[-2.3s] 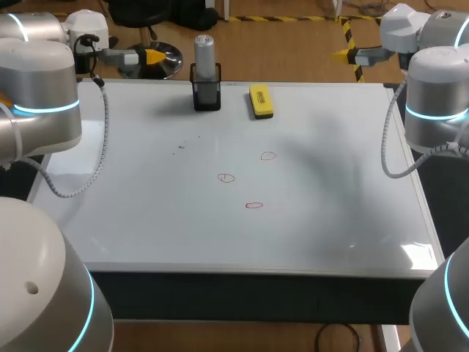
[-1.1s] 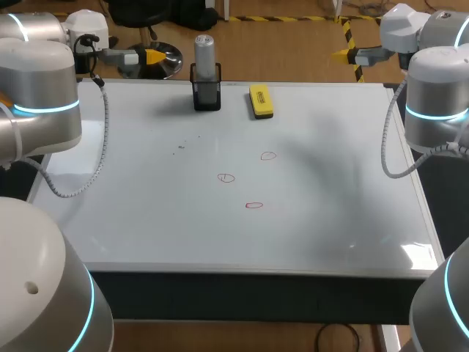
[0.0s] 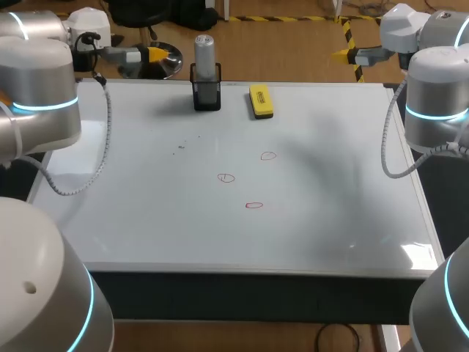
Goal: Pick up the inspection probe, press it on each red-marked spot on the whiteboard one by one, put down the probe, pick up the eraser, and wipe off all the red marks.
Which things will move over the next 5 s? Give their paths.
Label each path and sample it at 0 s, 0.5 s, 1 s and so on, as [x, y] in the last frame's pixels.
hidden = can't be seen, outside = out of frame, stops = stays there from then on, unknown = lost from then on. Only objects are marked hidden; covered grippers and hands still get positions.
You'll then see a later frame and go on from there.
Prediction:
robot's left gripper: [142, 44] [150, 37] [166, 36] [182, 42] [185, 41] [192, 41] [203, 49] [211, 57] [215, 60] stops

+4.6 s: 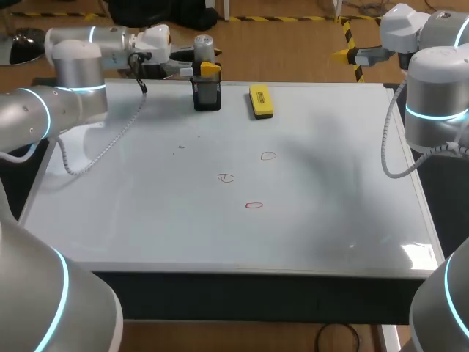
silver inspection probe: [206, 70] [207, 67] [208, 55] [201, 45] [194, 35] [177, 38] [151, 52] [137, 68] [135, 75] stops
robot's left gripper: [215, 58] [217, 54] [218, 42] [215, 27] [208, 19] [189, 23] [160, 40] [142, 55] [145, 62] stops

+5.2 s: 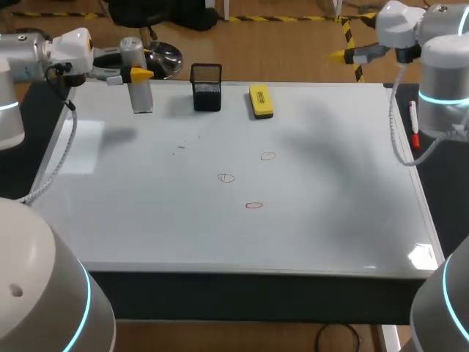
robot's right gripper: [344, 39] [322, 25] [310, 38] [298, 49] [293, 58] [280, 61] [277, 59] [268, 61] [260, 79] [259, 84] [263, 94]

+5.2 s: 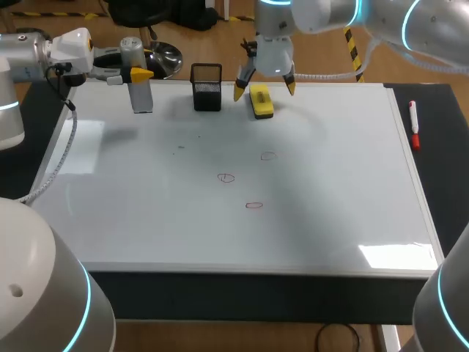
yellow whiteboard eraser: [261, 101] [261, 101] [261, 101] [264, 101] [267, 102] [292, 98] [319, 99] [346, 107] [359, 112] [363, 111] [367, 111]
robot's right gripper: [265, 97] [266, 100] [263, 103] [264, 101] [268, 102] [294, 95] [321, 98] [352, 106] [365, 113] [370, 113] [370, 110]

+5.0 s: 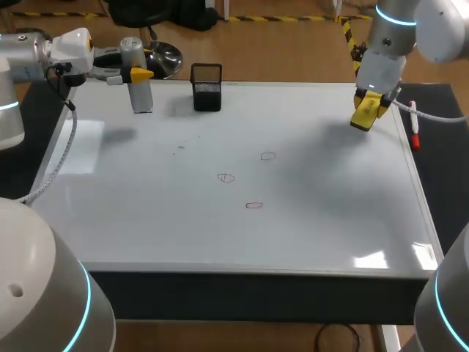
silver inspection probe: [137, 76] [137, 76] [160, 80] [189, 107] [214, 130] [219, 136] [224, 143] [221, 136] [215, 126] [204, 112] [172, 87]
robot's left gripper: [146, 61] [146, 61] [169, 67] [207, 93] [228, 120] [238, 131] [237, 133] [237, 135] [234, 124] [215, 100] [180, 71]

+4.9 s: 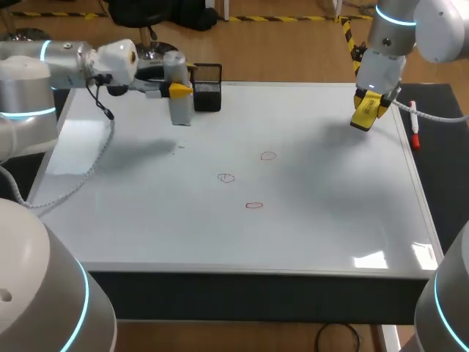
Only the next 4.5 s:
silver inspection probe: [178, 89] [147, 81] [131, 82] stops
yellow whiteboard eraser: [367, 111] [367, 111] [367, 111] [367, 111] [344, 111] [321, 112] [295, 115] [266, 135] [243, 155] [228, 166]
robot's left gripper: [188, 76] [156, 68] [140, 68] stops
robot's right gripper: [370, 110] [370, 110] [370, 110] [370, 110] [362, 115] [336, 119] [295, 113] [263, 130] [242, 155] [228, 165]

